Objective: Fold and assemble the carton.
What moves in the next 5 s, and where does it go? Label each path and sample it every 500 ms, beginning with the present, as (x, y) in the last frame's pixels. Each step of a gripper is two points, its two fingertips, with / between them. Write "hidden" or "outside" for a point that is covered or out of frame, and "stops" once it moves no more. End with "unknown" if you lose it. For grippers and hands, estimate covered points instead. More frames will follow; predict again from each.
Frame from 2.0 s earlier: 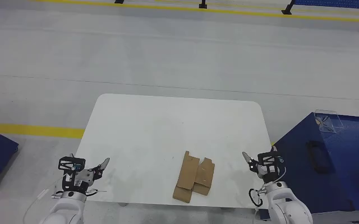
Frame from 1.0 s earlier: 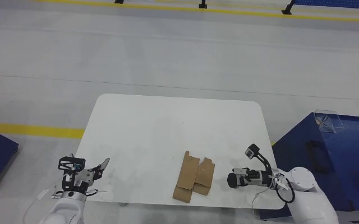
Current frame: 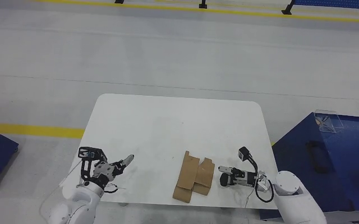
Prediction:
brown cardboard carton: (194, 177) (194, 177) (194, 177) (194, 177) (194, 177) (192, 167) (195, 147) (196, 139) (198, 137) (196, 132) (183, 129)
robot's left gripper: (105, 151)/(134, 156) (124, 147)/(142, 141) (166, 158)/(172, 149) (174, 170)/(184, 160) (175, 170)/(184, 159) (169, 162)/(175, 151) (138, 140)/(140, 128) (146, 142)/(150, 128) stops
robot's right gripper: (219, 167)/(220, 180) (217, 168)/(218, 182) (214, 162)/(216, 175) (209, 167)/(213, 178) (203, 168)/(206, 178) (199, 171)/(199, 171) (208, 143)/(208, 143) (210, 139)/(210, 139) (206, 145)/(206, 145) (228, 124)/(227, 124) (190, 139)/(190, 140)

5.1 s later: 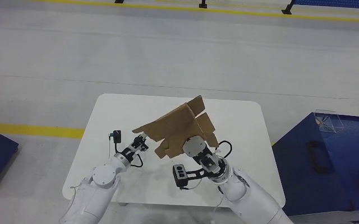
brown cardboard carton: (181, 128) (228, 104) (221, 127) (228, 113) (259, 100) (247, 98) (220, 124) (221, 127) (225, 128) (238, 116) (236, 109)
robot's right gripper: (188, 137)/(188, 138) (229, 110)/(229, 110) (243, 129)/(243, 129) (238, 126)/(238, 126) (281, 115)/(282, 114) (246, 123)/(246, 123) (238, 133)/(239, 132) (246, 145)/(246, 144) (236, 143)/(235, 143) (307, 119)/(306, 119) (211, 134)/(210, 134)

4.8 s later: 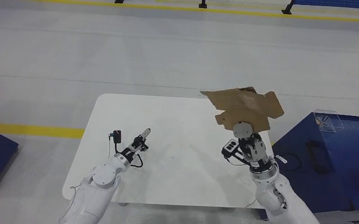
brown cardboard carton: (245, 108) (223, 110) (216, 125) (202, 143) (187, 157) (184, 161) (182, 147) (181, 134) (187, 138) (192, 142) (189, 148)
robot's left gripper: (146, 142)/(150, 128) (146, 142)/(150, 128) (146, 142)/(150, 128) (153, 141)/(146, 123) (169, 157)/(156, 132) (175, 164)/(167, 144) (174, 156)/(174, 155) (172, 136)/(172, 135) (182, 141)/(181, 141) (181, 140)/(180, 140) (166, 133)/(144, 123)
robot's right gripper: (241, 120)/(241, 121) (230, 119)/(230, 120) (227, 136)/(227, 136) (212, 144)/(212, 144) (198, 156)/(197, 156) (195, 156)/(194, 156) (197, 153)/(193, 159) (228, 154)/(214, 142) (206, 160)/(199, 148) (196, 156)/(194, 151) (196, 148)/(196, 148)

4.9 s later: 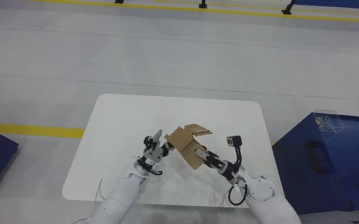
brown cardboard carton: (189, 144) (191, 162) (187, 171) (184, 179) (184, 179) (184, 180) (184, 182) (184, 183) (183, 183) (181, 176) (184, 163)
robot's left gripper: (176, 139)/(160, 129) (164, 131)/(138, 117) (183, 148)/(172, 128) (185, 161)/(179, 135) (179, 154)/(177, 134) (152, 158)/(165, 158) (151, 166)/(169, 171) (164, 173)/(181, 178) (177, 176)/(177, 176) (179, 170)/(179, 170) (185, 171)/(185, 171)
robot's right gripper: (194, 149)/(194, 149) (194, 160)/(194, 160) (191, 177)/(191, 177) (192, 176)/(192, 176) (192, 174)/(192, 174) (196, 169)/(196, 169) (190, 180)/(190, 180) (190, 184)/(190, 184) (190, 183)/(190, 183) (228, 150)/(216, 152) (235, 145)/(223, 146)

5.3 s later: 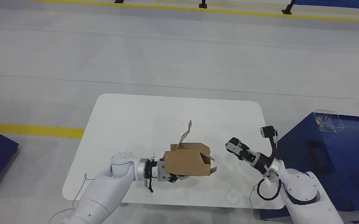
brown cardboard carton: (189, 158) (188, 156) (187, 155) (188, 155) (190, 157) (188, 155) (186, 153) (185, 151) (187, 155) (190, 158) (191, 159)
robot's left gripper: (193, 170)/(193, 170) (192, 167)/(192, 167) (192, 164)/(191, 163) (193, 163)/(193, 163) (193, 161)/(193, 161) (195, 164)/(195, 164) (193, 164)/(193, 163) (192, 160)/(192, 159) (192, 159)/(192, 159) (195, 167)/(195, 167) (196, 167)/(196, 167)
robot's right gripper: (227, 145)/(228, 143) (211, 160)/(219, 154) (203, 165)/(213, 159) (206, 161)/(213, 154) (202, 161)/(212, 153) (208, 151)/(219, 150) (207, 153)/(216, 149) (205, 158)/(215, 152) (209, 153)/(219, 150) (211, 151)/(220, 148) (208, 154)/(220, 148)

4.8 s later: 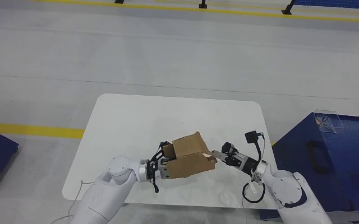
brown cardboard carton: (189, 156) (193, 164) (196, 172) (194, 166) (194, 167) (195, 165) (183, 151) (184, 152) (188, 156) (192, 162) (190, 158)
robot's left gripper: (195, 166)/(195, 166) (198, 173)/(198, 173) (199, 180)/(199, 179) (197, 176)/(197, 175) (197, 175)/(197, 175) (198, 173)/(198, 173) (188, 156)/(188, 156) (193, 160)/(193, 160) (194, 164)/(194, 163) (198, 169)/(198, 169) (193, 161)/(193, 160)
robot's right gripper: (212, 153)/(222, 147) (206, 152)/(219, 147) (201, 155)/(214, 149) (213, 153)/(223, 146) (200, 158)/(212, 151) (200, 157)/(212, 150) (215, 149)/(225, 145) (204, 151)/(217, 147) (209, 151)/(221, 146) (201, 157)/(215, 150) (212, 148)/(223, 144)

